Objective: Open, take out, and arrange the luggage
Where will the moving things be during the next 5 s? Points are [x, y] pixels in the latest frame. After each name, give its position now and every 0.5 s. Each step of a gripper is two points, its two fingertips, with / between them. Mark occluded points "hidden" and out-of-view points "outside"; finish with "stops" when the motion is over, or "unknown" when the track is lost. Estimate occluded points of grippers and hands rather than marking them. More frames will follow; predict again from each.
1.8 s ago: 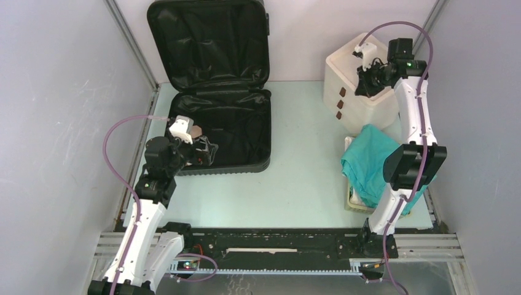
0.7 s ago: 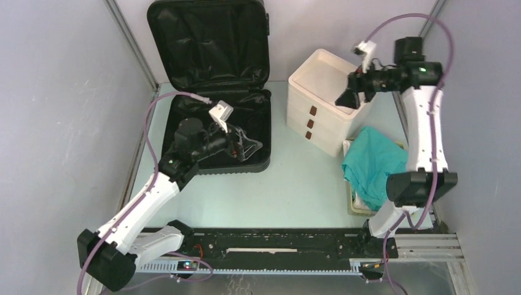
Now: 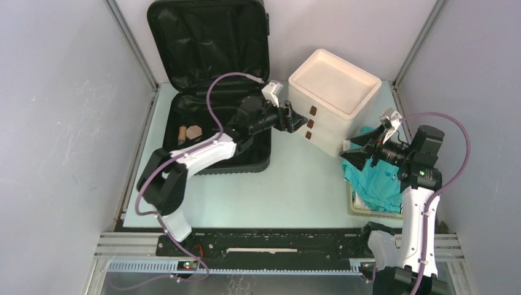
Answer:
cream top drawer with brown tab: [327, 101] [327, 101] [327, 101] [326, 103] [318, 111] [315, 115] stops
robot's left gripper: [294, 115]/[307, 120] [306, 105]/[317, 108] [313, 111]/[318, 113] [311, 115]/[311, 115] [299, 128]/[299, 128] [268, 135]/[282, 145] [212, 136]/[236, 145] [195, 135]/[219, 137] [178, 129]/[195, 125] [183, 132]/[197, 130] [185, 133]/[202, 131]

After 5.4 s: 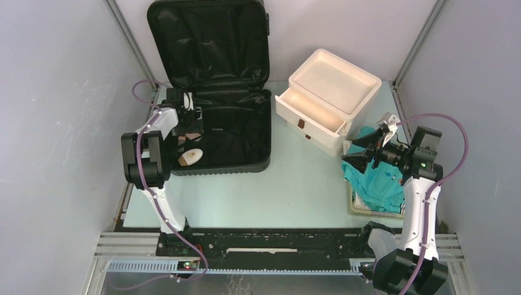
pink octagonal compact: [194, 132] [194, 132] [194, 132] [191, 129] [186, 124] [194, 120] [241, 144] [283, 166] [293, 165] [300, 164] [302, 165]
robot's left gripper: [185, 135]/[202, 133] [187, 134]/[202, 132] [187, 134]/[204, 132] [187, 132]/[201, 130] [179, 125]/[194, 122] [191, 116]/[207, 115] [264, 151]/[272, 168] [283, 157]/[288, 176] [292, 155]/[297, 173] [302, 159]/[307, 177] [300, 158]/[306, 177]
robot's right gripper: [342, 156]/[352, 141] [343, 155]/[352, 141] [343, 155]/[352, 141] [343, 156]/[352, 141] [343, 156]/[352, 141] [339, 159]/[347, 143] [329, 168]/[331, 151] [317, 172]/[316, 156] [307, 172]/[309, 160] [303, 170]/[306, 160] [303, 166]/[303, 166]

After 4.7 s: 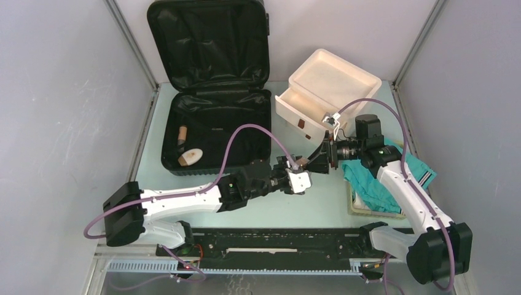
pink octagonal compact: [301, 165] [303, 165] [307, 167] [317, 155] [324, 118] [320, 100] [312, 104] [305, 108] stops
robot's left gripper: [302, 159]/[308, 177] [300, 155]/[308, 180] [293, 157]/[303, 184] [236, 131]/[254, 153] [216, 142]/[237, 160] [216, 142]/[237, 160] [216, 142]/[237, 160] [217, 142]/[238, 160] [218, 143]/[238, 161] [217, 139]/[238, 155] [211, 138]/[233, 152]
robot's right gripper: [302, 169]/[304, 162] [302, 167]/[302, 167] [306, 168]/[306, 166] [323, 160]/[324, 156] [331, 115]/[334, 111] [319, 107]/[322, 103] [306, 106]/[316, 94] [304, 108]/[314, 96] [306, 132]/[312, 118] [325, 166]/[329, 148] [329, 169]/[334, 150]

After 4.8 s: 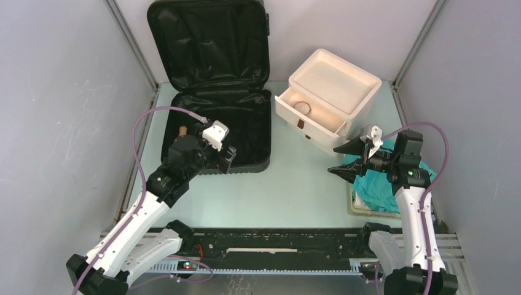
cream top drawer with brown tab: [315, 115] [315, 115] [315, 115] [315, 115] [315, 115] [315, 115] [315, 115] [319, 110] [324, 104] [327, 101] [327, 101]
robot's left gripper: [213, 139]/[235, 153] [203, 137]/[226, 148] [200, 139]/[222, 147] [198, 138]/[220, 147] [195, 138]/[218, 146] [197, 138]/[220, 146] stops
robot's right gripper: [329, 168]/[334, 149] [330, 169]/[335, 150] [323, 175]/[327, 157] [312, 170]/[314, 157] [307, 131]/[307, 131] [300, 133]/[300, 133] [303, 128]/[303, 128] [309, 121]/[309, 120] [317, 118]/[320, 115] [312, 128]/[319, 120] [309, 133]/[314, 123]

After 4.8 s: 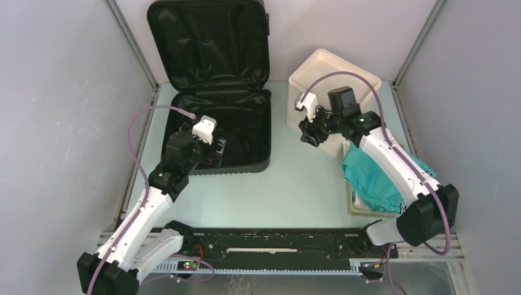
robot's left gripper: [199, 138]/[222, 148] [200, 138]/[223, 148] [202, 138]/[225, 148] [213, 140]/[233, 152] [279, 129]/[293, 140] [296, 126]/[311, 133] [304, 122]/[315, 127] [310, 127]/[312, 128] [311, 127]/[311, 127] [308, 129]/[308, 129] [303, 134]/[303, 134]
robot's right gripper: [302, 139]/[308, 128] [328, 110]/[334, 102] [323, 111]/[331, 104] [326, 107]/[328, 105] stops

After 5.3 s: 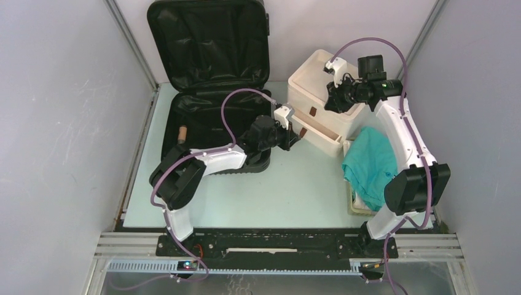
peach cosmetic tube: [182, 135] [182, 135] [182, 135] hidden hidden [182, 135] [182, 136] [182, 138] [182, 134] [190, 126] [221, 124]
robot's left gripper: [300, 138]/[300, 138] [289, 143]/[295, 147] [267, 130]/[282, 143] [211, 120]/[234, 130] [189, 128]/[212, 129] [176, 138]/[197, 135] [179, 139]/[192, 138] [179, 143]/[191, 142] [182, 142]/[188, 141] [174, 128]/[181, 127] [199, 120]/[207, 121]
robot's right gripper: [328, 107]/[329, 105] [327, 108]/[331, 105] [340, 124]/[351, 111] [329, 162]/[336, 147] [327, 165]/[332, 150] [326, 165]/[331, 150] stops

